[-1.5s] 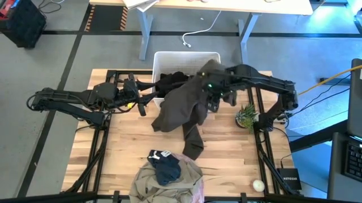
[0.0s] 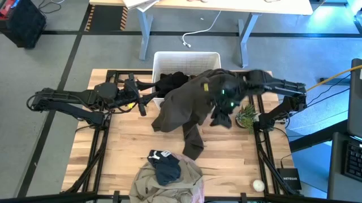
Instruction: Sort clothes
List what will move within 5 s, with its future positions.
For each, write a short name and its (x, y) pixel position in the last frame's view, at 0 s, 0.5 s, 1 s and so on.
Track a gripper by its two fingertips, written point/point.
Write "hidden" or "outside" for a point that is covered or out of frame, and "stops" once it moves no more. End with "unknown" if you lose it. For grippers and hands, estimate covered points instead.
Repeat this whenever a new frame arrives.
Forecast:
robot's left gripper: (155, 84)/(158, 91) (165, 90)/(167, 97) (181, 99)/(181, 108) (188, 99)/(188, 108) (189, 100)/(188, 108) (189, 100)/(189, 101) (188, 93)/(188, 93) (159, 70)/(160, 70) (156, 74)/(159, 77) (146, 74)/(150, 78) (145, 75)/(149, 80)
robot's right gripper: (210, 126)/(210, 119) (200, 117)/(200, 107) (193, 115)/(193, 104) (190, 114)/(190, 103) (187, 115)/(187, 104) (185, 116)/(185, 105) (198, 113)/(199, 102) (209, 125)/(208, 115) (208, 123)/(208, 113) (216, 132)/(218, 122) (207, 121)/(210, 113)

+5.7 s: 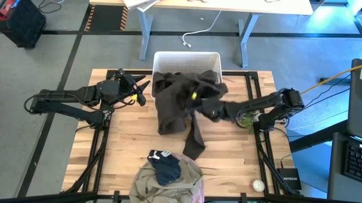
dark gray garment: (184, 103) (184, 98) (185, 98) (185, 97) (184, 96) (185, 90) (187, 83) stops
robot's right gripper: (177, 93)/(183, 85) (187, 73)/(193, 64) (206, 116)/(207, 107) (191, 121)/(191, 113) (169, 106)/(174, 97) (192, 54)/(198, 47) (202, 57)/(209, 49) (196, 99)/(198, 90) (199, 97)/(200, 89) (198, 96)/(198, 95) (196, 99)/(196, 98)

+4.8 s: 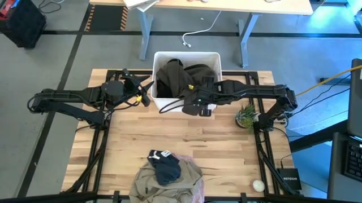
navy blue garment: (165, 166) (165, 166) (165, 166) (165, 166) (165, 166) (165, 166) (165, 166) (165, 166) (165, 165) (166, 149) (169, 102)
robot's left gripper: (149, 75)/(153, 80) (149, 75)/(153, 80) (149, 75)/(153, 80) (149, 75)/(153, 80) (149, 75)/(153, 80) (149, 75)/(153, 80) (149, 76)/(153, 80) (148, 82)/(152, 86) (148, 91)/(150, 96) (138, 91)/(141, 97) (130, 90)/(132, 96)
robot's right gripper: (198, 95)/(198, 95) (196, 103)/(197, 97) (197, 101)/(197, 98) (197, 88)/(197, 87) (202, 72)/(202, 72) (199, 73)/(203, 65) (190, 135)/(188, 125) (177, 171)/(174, 157) (167, 177)/(165, 165) (164, 146)/(164, 144) (174, 85)/(175, 84)

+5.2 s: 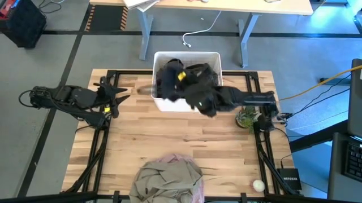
navy blue garment: (171, 81) (173, 78) (173, 87) stops
khaki garment: (166, 183) (166, 183) (166, 183) (166, 183) (165, 182) (166, 178) (166, 176) (168, 157) (174, 144) (177, 141) (177, 136)
pink garment: (181, 180) (181, 180) (181, 180) (181, 180) (181, 180) (181, 180) (181, 180) (177, 178) (175, 172) (173, 170) (173, 168)
robot's right gripper: (179, 68)/(180, 67) (176, 63)/(182, 60) (165, 100)/(171, 92) (157, 177)/(158, 165) (162, 172)/(163, 161) (172, 133)/(177, 125) (150, 183)/(151, 171) (165, 155)/(168, 146) (169, 138)/(175, 130) (156, 191)/(156, 179) (162, 166)/(163, 157)

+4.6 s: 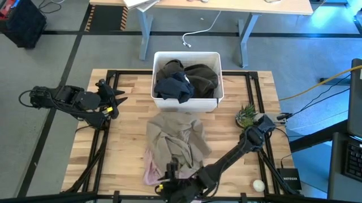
pink garment: (173, 170) (173, 168) (173, 166) (170, 163) (162, 157) (154, 151) (148, 101) (170, 41) (191, 53) (182, 71) (181, 79)
robot's right gripper: (157, 191)/(157, 179) (163, 163)/(163, 154) (170, 163)/(171, 154) (170, 163)/(170, 162) (160, 161)/(160, 160) (152, 141)/(152, 139) (157, 98)/(158, 97) (200, 25)/(203, 25) (187, 38)/(189, 37) (185, 64)/(186, 63) (185, 83)/(186, 83)

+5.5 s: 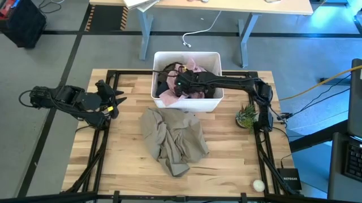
pink garment: (183, 83) (183, 83) (184, 80) (186, 81) (192, 80) stops
robot's right gripper: (185, 88)/(188, 88) (181, 73)/(188, 71) (166, 89)/(172, 84) (177, 84)/(184, 81) (184, 96)/(191, 93) (180, 84)/(187, 81) (169, 110)/(175, 102) (185, 135)/(190, 128) (188, 127)/(194, 121) (195, 128)/(202, 124) (190, 128)/(197, 124)

